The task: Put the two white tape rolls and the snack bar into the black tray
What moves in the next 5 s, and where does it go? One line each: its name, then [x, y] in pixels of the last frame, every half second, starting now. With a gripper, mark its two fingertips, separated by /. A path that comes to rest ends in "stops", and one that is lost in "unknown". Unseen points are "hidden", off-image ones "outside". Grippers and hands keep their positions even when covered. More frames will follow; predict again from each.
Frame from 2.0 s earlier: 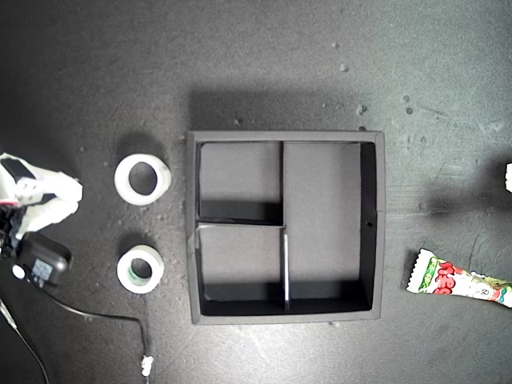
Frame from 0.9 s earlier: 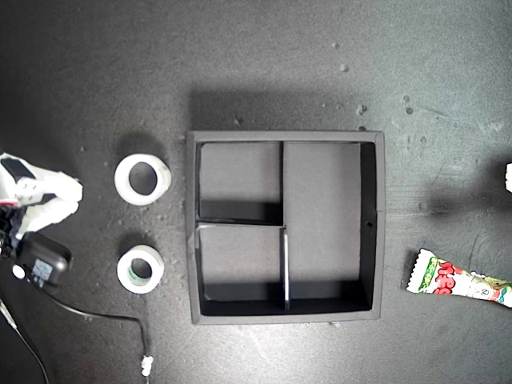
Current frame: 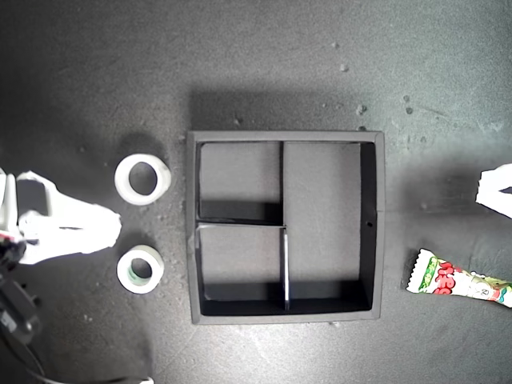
larger white tape roll: [142, 179] [142, 179] [142, 179] [139, 178] [150, 174] [188, 173] [226, 171] [235, 158] [242, 166] [244, 196] [231, 191]
green wrapped snack bar: [491, 289] [491, 289] [491, 289] [491, 289] [490, 288] [486, 286] [482, 285] [476, 244] [489, 166] [494, 140] [510, 130]
robot's left gripper: [120, 227]/[120, 227] [121, 222]/[136, 203] [116, 203]/[132, 184] [123, 205]/[136, 189] [122, 177]/[125, 173] [159, 164]/[160, 162] [217, 207]/[219, 205] [216, 184]/[218, 182] [218, 194]/[220, 191] [222, 219]/[225, 217] [225, 190]/[243, 173]
robot's right gripper: [469, 194]/[469, 194] [476, 164]/[476, 164] [488, 176]/[488, 175] [472, 203]/[468, 194] [475, 280]/[461, 257] [478, 315]/[475, 284] [479, 302]/[479, 298] [446, 265]/[447, 262] [455, 173]/[456, 171] [470, 148]/[471, 146] [487, 137]/[488, 135]

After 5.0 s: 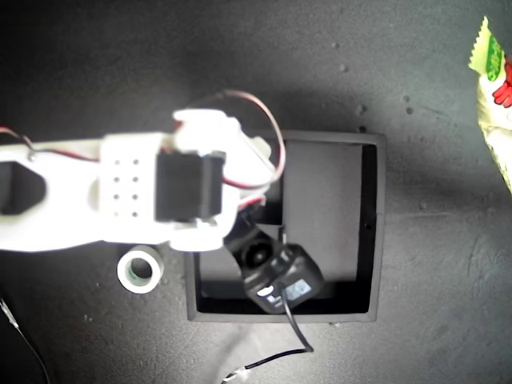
smaller white tape roll: [141, 269] [141, 269] [141, 269] [141, 269] [141, 269] [141, 269] [146, 270] [134, 266] [169, 268] [204, 266] [241, 258]
green wrapped snack bar: [510, 130] [510, 88] [510, 29] [465, 78] [418, 127] [370, 176] [365, 170] [357, 190] [328, 203] [311, 211] [312, 211]
robot's left gripper: [225, 190]/[243, 173] [121, 226]/[138, 202] [76, 299]/[95, 285] [108, 327]/[123, 314] [128, 291]/[141, 276] [129, 296]/[140, 281] [136, 291]/[146, 278] [124, 279]/[129, 271] [115, 279]/[116, 276] [215, 291]/[217, 289] [228, 284]/[247, 268]
robot's right gripper: [487, 137]/[488, 135] [487, 94]/[488, 92] [497, 25]/[498, 23] [390, 188]/[389, 187] [352, 225]/[350, 225] [359, 192]/[357, 192] [357, 186]/[355, 186] [346, 205]/[344, 205] [347, 205]/[316, 197] [408, 196]/[406, 193] [509, 108]/[509, 108]

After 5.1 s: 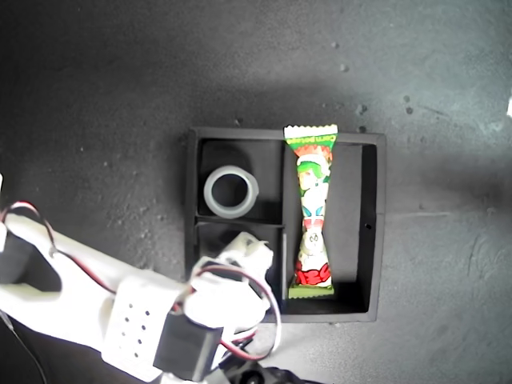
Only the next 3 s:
robot's left gripper: [224, 286]/[247, 267] [97, 203]/[98, 200] [58, 193]/[58, 192] [85, 193]/[86, 192] [90, 194]/[92, 189] [73, 194]/[80, 176] unknown
robot's right gripper: [510, 97]/[510, 97] outside outside [500, 179]/[500, 179] [497, 177]/[497, 177] [509, 176]/[509, 176] unknown

